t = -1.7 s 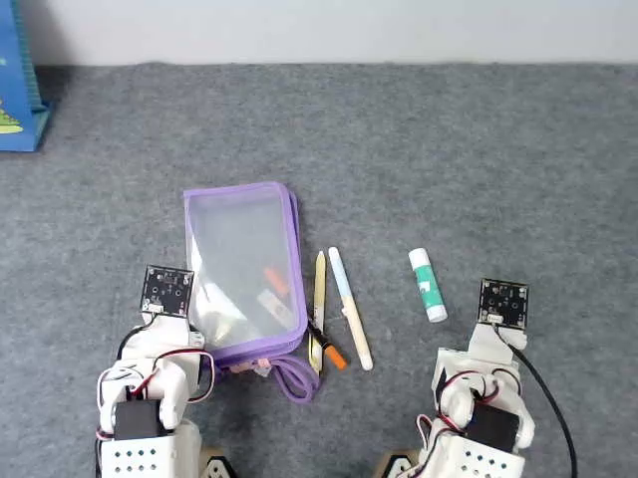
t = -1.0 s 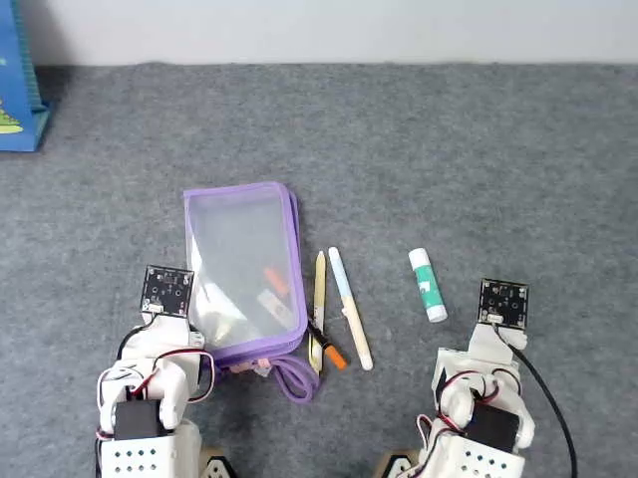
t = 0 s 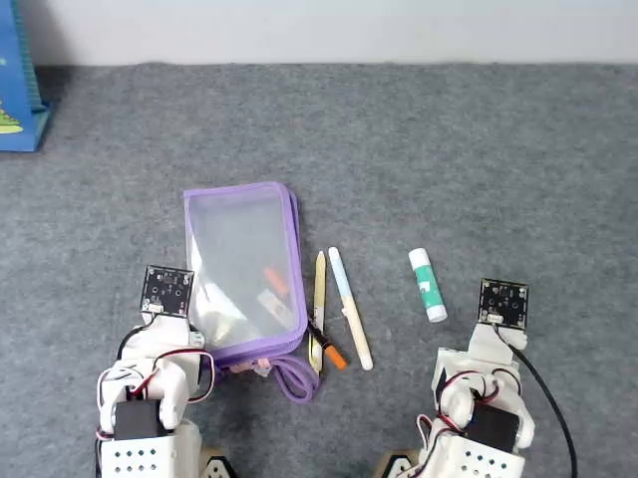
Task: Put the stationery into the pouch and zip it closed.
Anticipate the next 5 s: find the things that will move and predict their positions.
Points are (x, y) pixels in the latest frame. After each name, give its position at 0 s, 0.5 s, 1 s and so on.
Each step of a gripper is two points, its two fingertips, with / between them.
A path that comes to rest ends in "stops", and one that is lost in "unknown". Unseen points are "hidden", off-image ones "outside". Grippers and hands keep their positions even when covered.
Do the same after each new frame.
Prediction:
right gripper: (462, 354)/(470, 355) (462, 354)/(470, 355) (456, 352)/(464, 353) (441, 350)/(449, 348) (402, 351)/(410, 346) (348, 355)/(357, 346) (307, 383)/(324, 356) (302, 388)/(321, 357) (309, 377)/(323, 356) (316, 366)/(324, 354) (327, 354)/(333, 346)

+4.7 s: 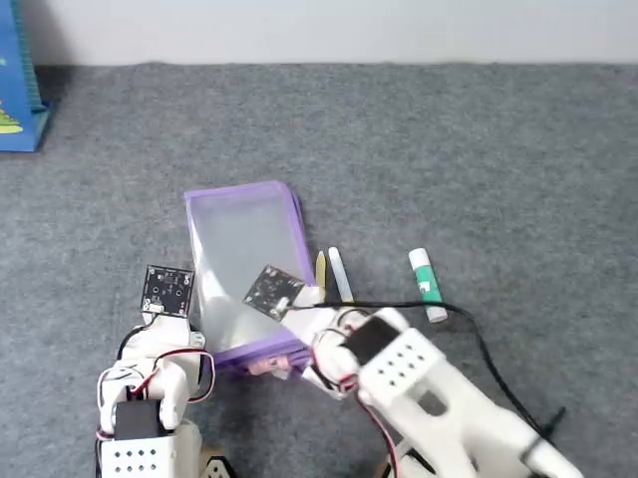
left gripper: (179, 339)/(187, 340) (179, 339)/(187, 340) (179, 339)/(187, 340) (180, 338)/(188, 340) (181, 338)/(189, 340) (182, 338)/(190, 340) (197, 340)/(205, 345) (207, 342)/(218, 352) (205, 342)/(223, 361) (203, 341)/(227, 367) (199, 337)/(225, 363)
right gripper: (319, 361)/(325, 354) (332, 349)/(338, 342) (345, 337)/(351, 330) (355, 326)/(362, 319) (354, 321)/(361, 313) (353, 315)/(361, 307) (350, 305)/(359, 297) (347, 294)/(358, 285) (345, 283)/(359, 274) (344, 275)/(359, 265) (344, 275)/(359, 265)

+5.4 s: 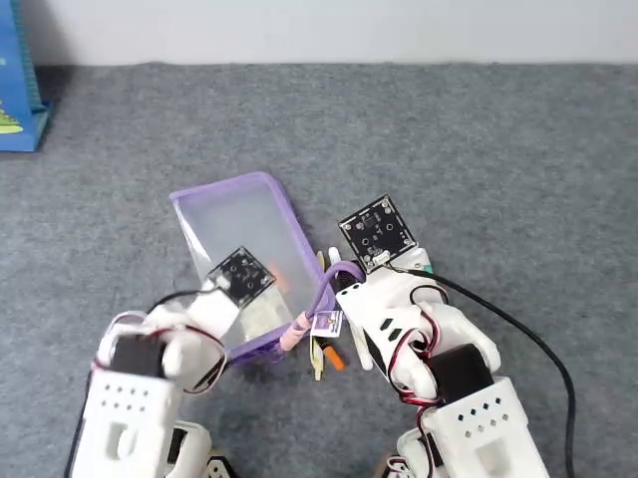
purple-trimmed mesh zipper pouch: (254, 265) (253, 264) (241, 253) (237, 238) (237, 227) (245, 231) (247, 231) (246, 227) (245, 221) (256, 219) (288, 232)
left gripper: (196, 335)/(223, 360) (219, 346)/(228, 356) (213, 337)/(220, 342) (201, 322)/(208, 326) (199, 315)/(206, 318) (210, 315)/(217, 319) (220, 314)/(226, 318) (219, 309)/(226, 313) (217, 302)/(224, 306) (215, 298)/(222, 302) (210, 289)/(217, 293)
right gripper: (344, 275)/(359, 265) (344, 275)/(359, 265) (344, 276)/(359, 265) (346, 278)/(362, 266) (344, 288)/(360, 276) (345, 289)/(361, 278) (345, 290)/(361, 279) (347, 292)/(363, 280) (350, 294)/(366, 283) (342, 307)/(358, 294) (340, 319)/(356, 302)

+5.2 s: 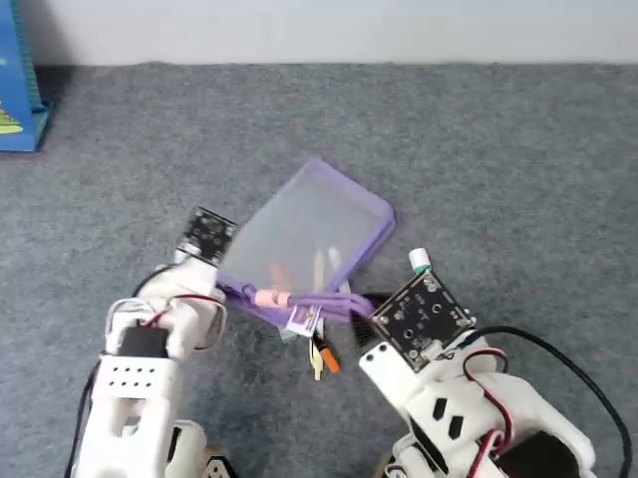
purple-trimmed mesh zipper pouch: (305, 244) (276, 238) (256, 237) (294, 234) (323, 240) (335, 240) (312, 247) (255, 257) (226, 260) (209, 260) (197, 261)
left gripper: (204, 281)/(211, 285) (178, 268)/(185, 271) (160, 259)/(168, 262) (209, 275)/(216, 278) (240, 285)/(247, 288) (262, 286)/(270, 288) (244, 285)/(252, 286) (184, 270)/(192, 270) (155, 264)/(163, 264) (138, 265)/(146, 264) (127, 266)/(135, 265)
right gripper: (354, 312)/(370, 295) (383, 309)/(397, 292) (410, 309)/(422, 292) (406, 314)/(418, 295) (418, 323)/(430, 304) (416, 329)/(428, 309) (409, 333)/(430, 308) (402, 330)/(445, 296) (403, 329)/(452, 293) (401, 312)/(447, 286) (397, 282)/(440, 267)

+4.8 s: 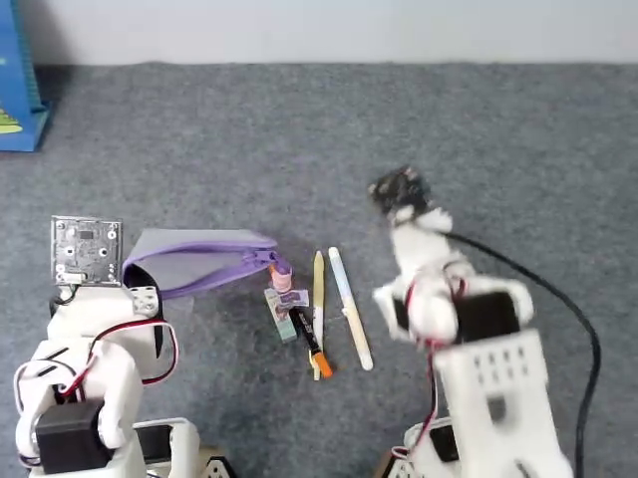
green and white glue stick: hidden (428, 285) (428, 285) (423, 298) (418, 312) (400, 302) (314, 282) (249, 263) (213, 237) (198, 232) (200, 252)
right gripper: (396, 295)/(440, 277) (398, 268)/(440, 255) (408, 270)/(439, 261) (402, 279)/(428, 269) (396, 288)/(418, 278) (369, 269)/(397, 257) (292, 268)/(322, 249) (237, 255)/(267, 230) (199, 234)/(227, 210) (184, 230)/(209, 209) (187, 254)/(209, 227)

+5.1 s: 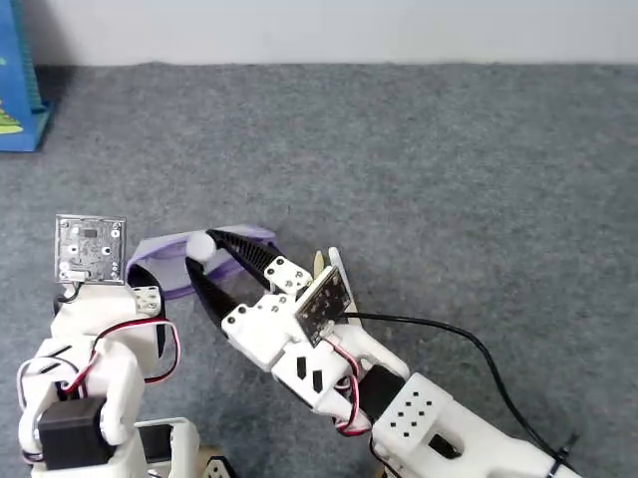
green and white glue stick: (201, 257) (195, 261) (189, 264) (187, 265) (189, 264) (189, 264) (189, 264) (189, 264) (189, 264) (189, 264) (189, 257)
pale blue and cream pen: (351, 309) (351, 309) (351, 309) (351, 309) (351, 305) (361, 308) (373, 313) (358, 306) (303, 281) (247, 257) (216, 238)
right gripper: (188, 260)/(209, 232) (257, 264)/(287, 246) (325, 268)/(365, 259) (328, 268)/(359, 263) (331, 262)/(346, 259) (340, 260)/(352, 256) (349, 259)/(362, 254) (335, 254)/(350, 246) (287, 243)/(305, 230) (238, 231)/(259, 213) (212, 218)/(235, 200)

